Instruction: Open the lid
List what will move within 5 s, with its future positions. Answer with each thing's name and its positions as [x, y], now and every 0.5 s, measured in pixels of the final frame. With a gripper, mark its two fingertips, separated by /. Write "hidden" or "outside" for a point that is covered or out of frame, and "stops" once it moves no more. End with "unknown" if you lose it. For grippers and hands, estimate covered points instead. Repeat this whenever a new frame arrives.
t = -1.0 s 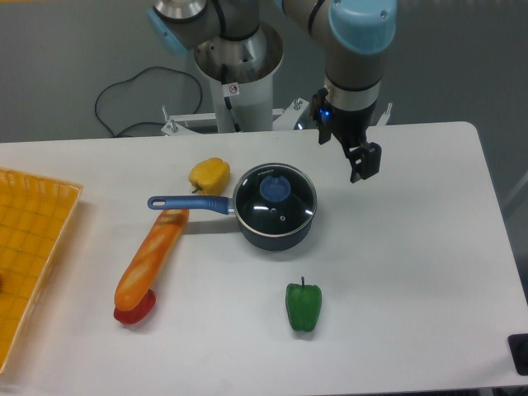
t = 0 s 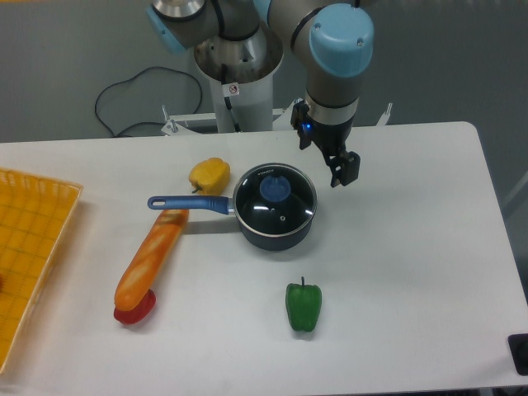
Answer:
gripper: [335, 183]/[306, 149] [331, 180]/[294, 152] [321, 188]/[280, 164] [321, 194]/[278, 173] [316, 195]/[272, 177] [314, 196]/[268, 179] [313, 196]/[268, 179] [312, 194]/[266, 181] [311, 199]/[266, 187] [305, 209]/[262, 196] [304, 207]/[261, 194]

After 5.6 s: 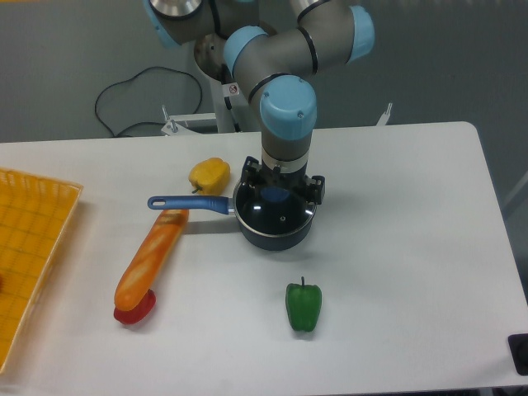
glass lid with blue knob: [275, 200] [275, 200] [275, 200] [275, 200] [275, 200] [275, 200] [276, 200] [279, 202] [287, 212] [299, 222] [319, 227]
gripper: [303, 205]/[260, 193] [302, 204]/[259, 191] [298, 202]/[257, 190] [297, 201]/[255, 188] [298, 198]/[257, 186] [295, 198]/[257, 187] [288, 197]/[263, 189] [291, 197]/[267, 189] [297, 207]/[274, 196] [307, 221]/[287, 206] [330, 227]/[312, 209]

